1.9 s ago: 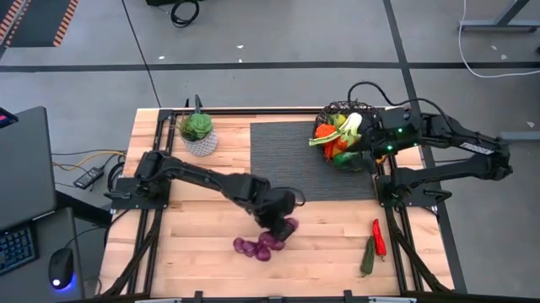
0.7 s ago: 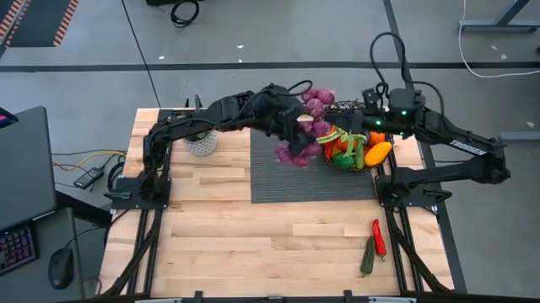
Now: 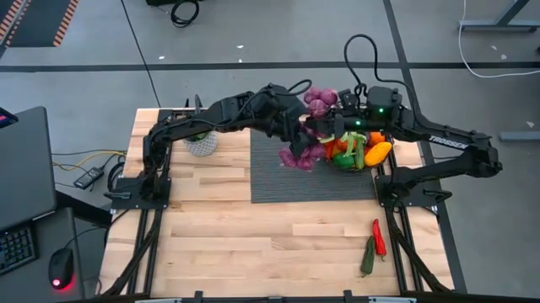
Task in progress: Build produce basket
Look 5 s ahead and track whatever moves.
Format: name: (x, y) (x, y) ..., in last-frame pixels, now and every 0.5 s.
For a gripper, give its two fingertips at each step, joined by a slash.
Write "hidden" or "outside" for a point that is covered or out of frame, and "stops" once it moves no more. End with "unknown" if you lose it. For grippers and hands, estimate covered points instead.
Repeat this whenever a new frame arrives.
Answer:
purple onion bunch: (310, 129) (312, 125) (324, 118) (354, 113) (377, 97) (385, 110) (385, 123) (370, 125) (354, 130) (355, 128) (358, 128)
robot's left gripper: (314, 135)/(318, 141) (313, 133)/(319, 142) (293, 104)/(300, 113) (263, 92)/(271, 101) (263, 102)/(271, 112) (263, 103)/(271, 113) (260, 106)/(269, 116) (264, 111)/(272, 122) (264, 112)/(273, 123) (263, 113)/(273, 122) (263, 121)/(272, 130)
robot's right gripper: (304, 123)/(306, 119) (307, 117)/(310, 114) (314, 111)/(316, 109) (347, 106)/(351, 106) (374, 85)/(377, 86) (375, 109)/(381, 107) (375, 127)/(382, 123) (361, 135)/(367, 125) (354, 141)/(364, 126) (356, 141)/(369, 130) (364, 155)/(376, 149)

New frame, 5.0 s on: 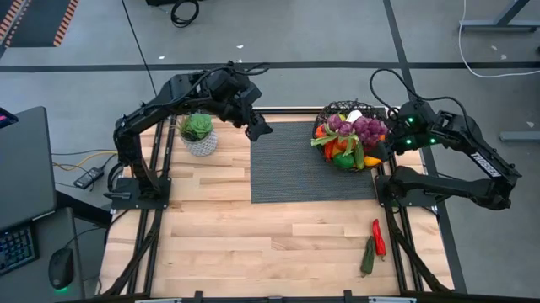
robot's left gripper: (262, 121)/(272, 130) (264, 127)/(273, 136) (272, 144)/(282, 155) (274, 147)/(284, 157) (274, 148)/(284, 158) (274, 148)/(284, 159) (274, 148)/(284, 159) (266, 151)/(276, 162) (257, 153)/(264, 167) (261, 154)/(266, 170) (265, 166)/(272, 181)
robot's right gripper: (363, 154)/(375, 148) (365, 159)/(377, 154) (372, 173)/(382, 170) (373, 173)/(384, 174) (373, 175)/(384, 175) (368, 170)/(375, 170) (343, 155)/(336, 151) (326, 189)/(320, 179) (336, 222)/(338, 209) (353, 255)/(364, 240) (373, 268)/(389, 253)

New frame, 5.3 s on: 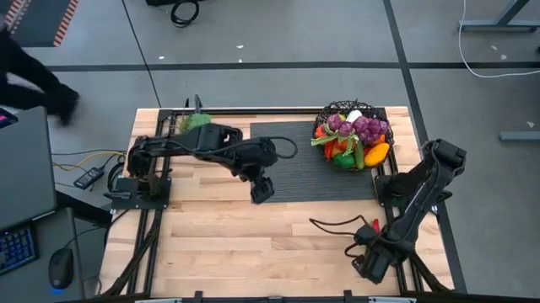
robot's left gripper: (264, 173)/(272, 188) (261, 178)/(272, 191) (259, 191)/(271, 204) (256, 202)/(268, 215) (283, 210)/(294, 225) (295, 206)/(305, 221) (303, 180)/(311, 194) (310, 163)/(313, 172) (307, 140)/(310, 148) (295, 119)/(297, 128) (292, 120)/(294, 130)
robot's right gripper: (369, 267)/(387, 253) (362, 274)/(379, 261) (358, 268)/(376, 259) (356, 261)/(373, 253) (354, 259)/(370, 251) (357, 252)/(362, 250) (359, 197)/(364, 196) (365, 162)/(370, 163) (356, 153)/(361, 154) (352, 141)/(357, 143) (349, 143)/(354, 144)

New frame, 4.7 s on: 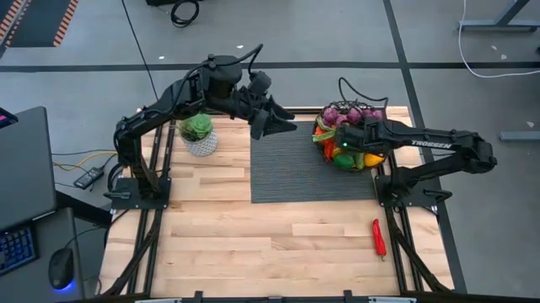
robot's left gripper: (294, 117)/(296, 127) (291, 123)/(293, 132) (291, 124)/(294, 133) (288, 134)/(291, 144) (284, 141)/(288, 151) (277, 149)/(284, 160) (272, 166)/(280, 178) (266, 169)/(275, 181) (262, 183)/(271, 196) (265, 182)/(275, 194) (268, 187)/(280, 200)
robot's right gripper: (350, 140)/(356, 142) (349, 145)/(356, 146) (348, 149)/(360, 148) (350, 181)/(362, 178) (361, 217)/(373, 206) (366, 236)/(381, 219) (375, 244)/(391, 228) (376, 246)/(396, 235) (371, 249)/(390, 238) (362, 248)/(380, 238) (363, 247)/(379, 241)

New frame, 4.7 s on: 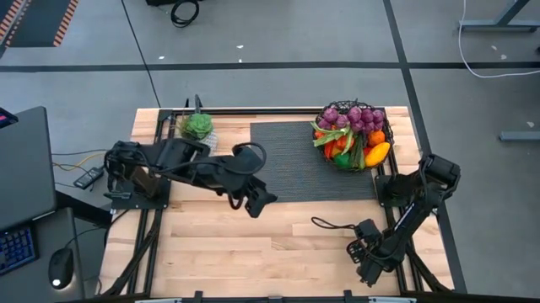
red chili pepper: hidden hidden hidden hidden hidden hidden hidden (346, 148) (340, 150) stops
robot's left gripper: (266, 185)/(277, 197) (261, 191)/(275, 203) (271, 201)/(283, 215) (264, 194)/(272, 210) (262, 167)/(267, 178) (259, 134)/(261, 138) (259, 125)/(261, 129) (260, 124)/(261, 129) (261, 123)/(262, 128) (277, 109)/(279, 113) (299, 97)/(299, 98)
robot's right gripper: (363, 248)/(382, 240) (364, 246)/(377, 242) (370, 243)/(376, 240) (362, 194)/(368, 193) (361, 155)/(366, 156) (363, 143)/(368, 146) (358, 140)/(364, 143) (348, 137)/(360, 141) (348, 133)/(360, 138) (330, 116)/(339, 114) (334, 116)/(336, 111)

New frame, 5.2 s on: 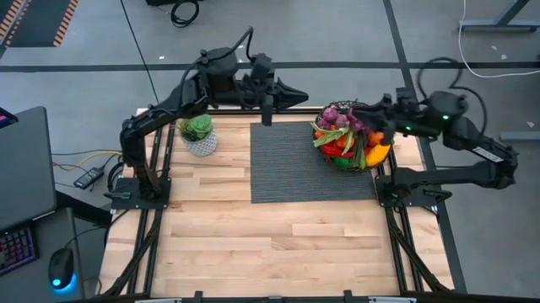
robot's left gripper: (307, 95)/(307, 96) (314, 97)/(314, 97) (323, 106)/(323, 106) (295, 103)/(295, 104) (278, 126)/(279, 127) (286, 148)/(286, 148) (261, 133)/(261, 133) (250, 157)/(250, 157) (212, 164)/(212, 164) (212, 183)/(212, 183) (215, 183)/(215, 184)
robot's right gripper: (350, 112)/(350, 109) (374, 124)/(374, 124) (370, 141)/(370, 141) (348, 153)/(348, 153) (340, 159)/(340, 159) (339, 166)/(339, 166) (338, 178)/(337, 177) stops

